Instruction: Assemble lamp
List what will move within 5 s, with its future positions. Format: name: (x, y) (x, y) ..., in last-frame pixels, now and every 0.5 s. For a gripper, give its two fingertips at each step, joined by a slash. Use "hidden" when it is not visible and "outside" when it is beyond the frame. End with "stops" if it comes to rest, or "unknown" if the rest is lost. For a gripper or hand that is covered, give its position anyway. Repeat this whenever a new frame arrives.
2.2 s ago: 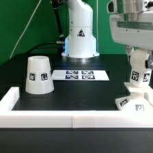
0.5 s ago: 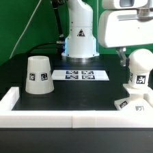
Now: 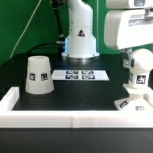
gripper: (131, 66)/(150, 61) (142, 66)/(144, 61) (141, 68)/(139, 62) (139, 68)/(139, 63) (133, 67)/(146, 64) (129, 67)/(149, 65) (125, 65)/(151, 66) (128, 64)/(152, 67) (130, 64)/(151, 68) (137, 63)/(147, 69) (139, 62)/(152, 69)

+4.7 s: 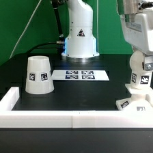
gripper: (140, 63)/(147, 69) (135, 63)/outside (131, 65)/outside (127, 65)/outside (128, 67)/outside (134, 68)/(150, 62) (137, 70)/(144, 63) (137, 70)/(140, 64) (135, 69)/(141, 64) (131, 68)/(149, 65) (128, 67)/(152, 66)

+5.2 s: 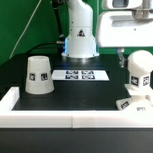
white lamp bulb: (140, 70) (141, 70) (141, 70) (139, 70) (136, 70) stops
white lamp base: (138, 103) (138, 103) (138, 103) (135, 102) (132, 102) stops
gripper: (127, 66)/(152, 66) (128, 66)/outside (131, 65)/outside (133, 64)/(150, 69) (134, 64)/(151, 70) (135, 60)/outside (135, 58)/outside (129, 56)/outside (122, 57)/(149, 62) (93, 57)/(120, 60) (79, 59)/(106, 61)

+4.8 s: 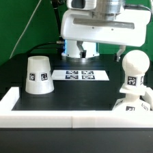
white lamp shade: (39, 76) (39, 76) (39, 76) (39, 76) (39, 76) (39, 76) (39, 76) (40, 75) (40, 73) (46, 72) (66, 64)
gripper: (85, 58)/(112, 60) (60, 57)/(86, 58) (36, 54)/(62, 55) (31, 51)/(56, 52) (36, 55)/(61, 55) (37, 57)/(61, 57) (39, 59)/(62, 59) (43, 62)/(58, 62) (50, 62)/(51, 62) (52, 62)/(53, 62) (80, 53)/(82, 53)

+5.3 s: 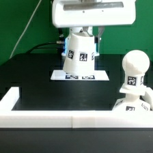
white lamp bulb: (135, 70) (135, 70) (135, 70) (135, 70) (135, 70) (131, 69) (130, 70) (129, 71) hidden hidden hidden
white lamp base: (132, 102) (132, 102) (132, 102) (132, 102) (131, 102) (128, 102) (127, 103) (126, 104) (126, 104) (127, 104) (127, 104)
white lamp shade: (81, 55) (80, 53) (102, 37) (125, 22) (133, 31) (133, 42) (132, 51) (131, 59) (129, 66) (131, 75) (131, 75)
gripper: (93, 42)/(94, 42) (92, 40)/(94, 40) (116, 22)/(118, 21) (140, 5)/(142, 5) (149, 14)/(151, 14) (150, 26)/(152, 26) (150, 38)/(152, 38) (146, 44)/(148, 44) (144, 48)/(146, 48) (134, 46)/outside (138, 31)/outside

